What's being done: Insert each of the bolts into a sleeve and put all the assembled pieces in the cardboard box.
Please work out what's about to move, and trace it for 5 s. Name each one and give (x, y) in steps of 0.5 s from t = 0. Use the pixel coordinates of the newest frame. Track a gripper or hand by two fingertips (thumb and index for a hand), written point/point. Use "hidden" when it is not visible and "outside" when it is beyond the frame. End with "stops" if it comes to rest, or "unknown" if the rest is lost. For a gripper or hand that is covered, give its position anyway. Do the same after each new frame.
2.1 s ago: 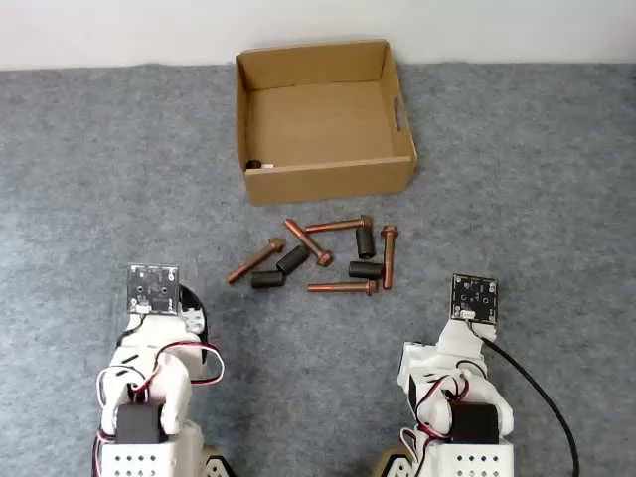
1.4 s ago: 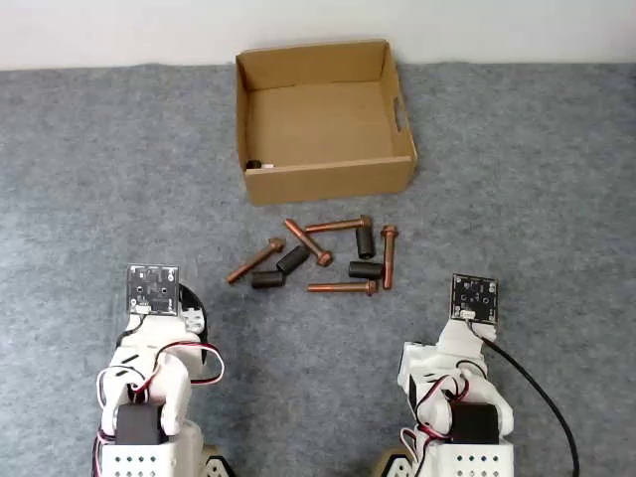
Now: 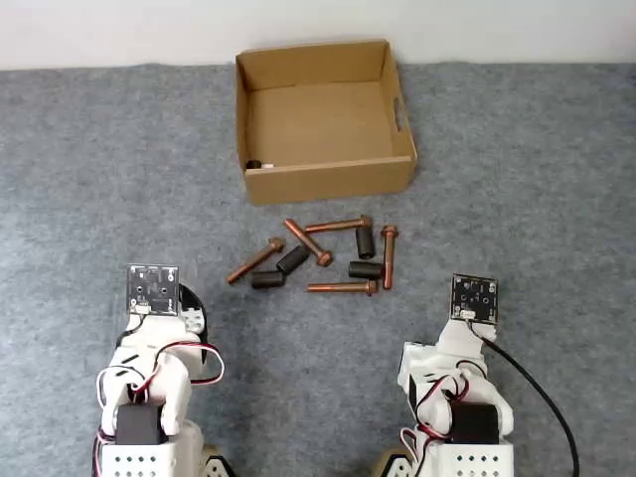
right gripper: (433, 359)/(441, 360) (433, 359)/(441, 360) (433, 359)/(441, 360) (410, 309)/(425, 309) (387, 259)/(408, 258) (359, 238)/(388, 235) (349, 247)/(377, 242) (355, 250)/(377, 246) (384, 240)/(404, 238) (426, 227)/(448, 227) (490, 285)/(512, 293)

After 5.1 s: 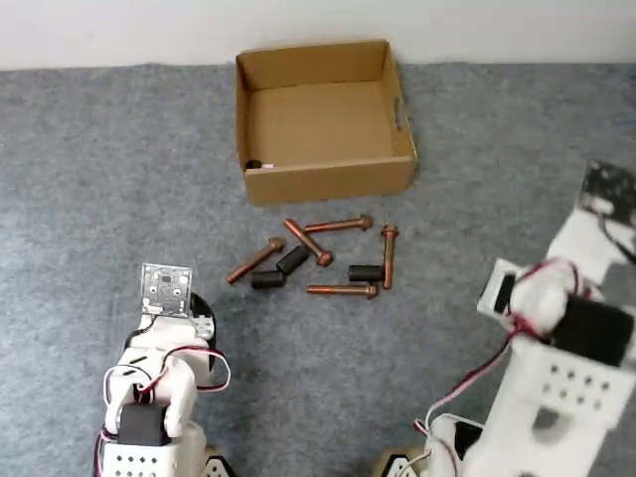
copper bolt: (255, 260) (255, 260) (255, 260) (255, 260) (255, 260) (255, 260) (255, 260) (255, 260) (255, 260) (246, 255) (223, 240)
left gripper: (183, 295)/(190, 296) (198, 275)/(210, 282) (213, 255)/(231, 268) (226, 238)/(249, 256) (236, 235)/(259, 253) (245, 232)/(269, 249) (251, 238)/(274, 256) (254, 249)/(274, 268) (257, 250)/(273, 265) (248, 246)/(259, 255) (221, 232)/(238, 237)
right gripper: (504, 300)/(526, 310) (502, 315)/(523, 326) (500, 331)/(521, 342) (499, 343)/(519, 355) (499, 343)/(519, 355) (499, 343)/(519, 355) (499, 343)/(519, 355) (499, 343)/(519, 355) (499, 343)/(519, 355) (489, 338)/(510, 349) (463, 328)/(488, 335)

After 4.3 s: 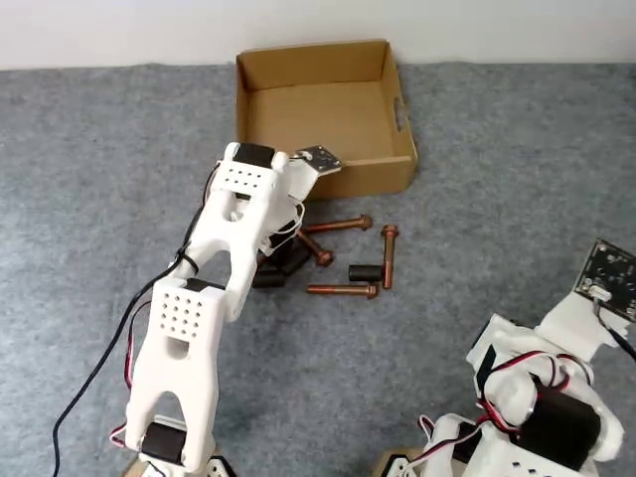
black sleeve: hidden hidden (463, 322) (405, 305) (348, 288) (290, 270) (293, 271) (296, 272) (298, 271) (296, 273) (292, 276)
copper bolt: (255, 260) (233, 246) (210, 232) (228, 230) (245, 229) (263, 228) (267, 232) (270, 236) (274, 240) (288, 266) (290, 270)
left gripper: (258, 251)/(267, 262) (232, 238)/(246, 244) (206, 224)/(226, 227) (214, 217)/(238, 219) (223, 210)/(251, 212) (232, 203)/(264, 205) (236, 208)/(268, 210) (240, 213)/(272, 215) (247, 218)/(279, 221) (271, 252)/(308, 263) (266, 248)/(321, 278)
right gripper: (499, 343)/(519, 355) (473, 332)/(497, 340) (447, 321)/(475, 326) (390, 305)/(417, 301) (333, 290)/(358, 277) (275, 274)/(300, 252) (277, 276)/(301, 252) (279, 278)/(302, 251) stops

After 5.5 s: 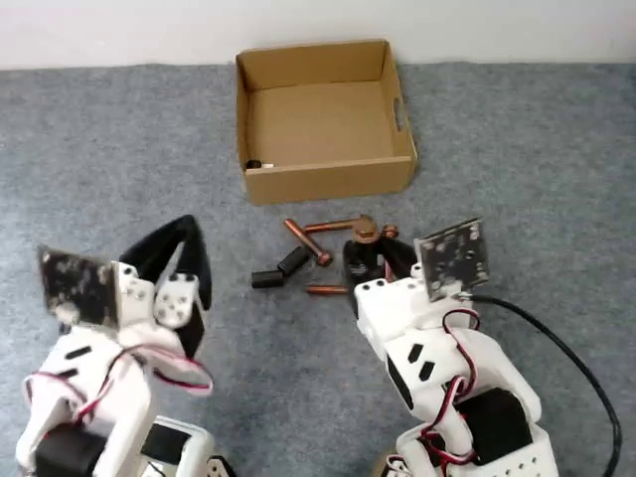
black sleeve: (365, 255) (402, 243) (409, 200) hidden hidden hidden hidden hidden hidden hidden hidden
copper bolt: (365, 244) (403, 233) (403, 157) (382, 106) (368, 103) hidden hidden hidden hidden (380, 122) (380, 122)
left gripper: (185, 218)/(193, 220) (163, 277)/(171, 277) (187, 300)/(194, 301) stops
right gripper: (350, 245)/(382, 240) (388, 232)/(416, 234) (388, 161)/(415, 160) (373, 119)/(396, 116) (361, 126)/(384, 122) (361, 130)/(389, 125) (360, 133)/(393, 127) (363, 151)/(397, 146) (370, 178)/(402, 175) (376, 206)/(407, 205) (378, 230)/(406, 229)

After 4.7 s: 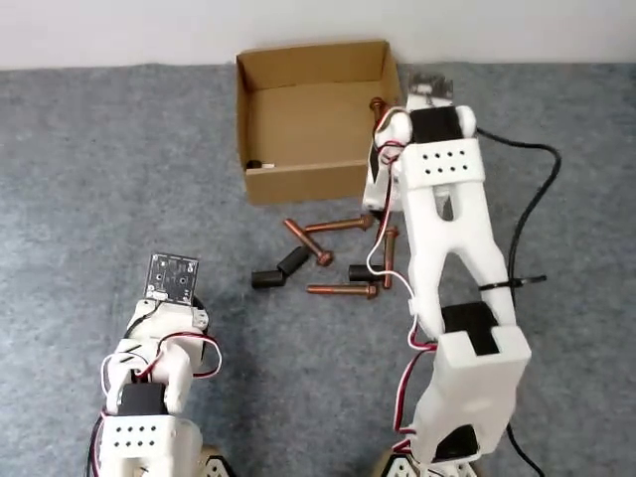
right gripper: (378, 219)/(407, 219) (378, 240)/(405, 239) (374, 254)/(396, 244) (368, 261)/(386, 242) (363, 273)/(377, 249) (361, 286)/(373, 260) (362, 285)/(371, 262) (364, 276)/(370, 258) (366, 256)/(373, 240) (375, 228)/(388, 214) (416, 217)/(435, 208)

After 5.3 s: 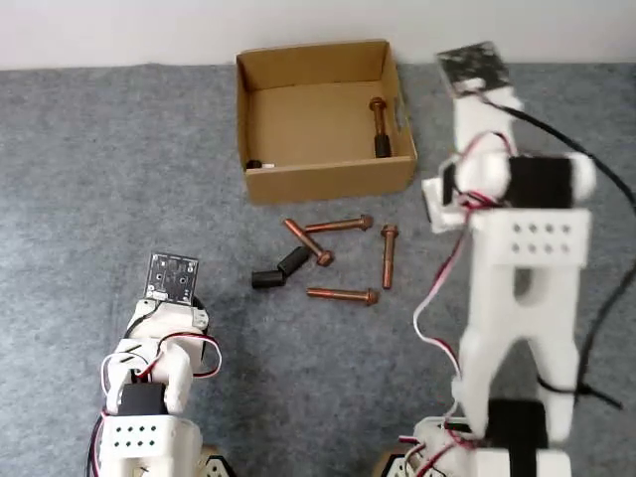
black sleeve: (382, 146) (382, 146) (382, 146) (382, 146) (382, 146) (382, 146) (382, 146) (382, 146) (367, 142) (336, 130) (350, 123)
copper bolt: (380, 122) (380, 122) (380, 122) (380, 122) (380, 122) (380, 122) (380, 122) (380, 122) (354, 126) (324, 113) (334, 104)
black sleeve: hidden hidden (494, 271) (505, 292) (518, 297) (514, 301) stops
left gripper: (187, 301)/(194, 302) (187, 301)/(194, 302) (187, 301)/(194, 302) (189, 301)/(196, 302) (199, 297)/(206, 298) (206, 289)/(214, 290) (232, 292)/(239, 296) (268, 310)/(273, 317) (276, 313)/(280, 320) (282, 306)/(286, 316) (295, 300)/(300, 322)
right gripper: (451, 218)/(474, 213) (481, 244)/(507, 246) (479, 271)/(508, 274) (488, 290)/(520, 297) (501, 294)/(532, 302) (498, 299)/(528, 306) stops
human hand: outside outside outside outside outside outside outside (356, 122)/(392, 126) (353, 142)/(376, 132) (307, 140)/(327, 130) (258, 170)/(272, 163)

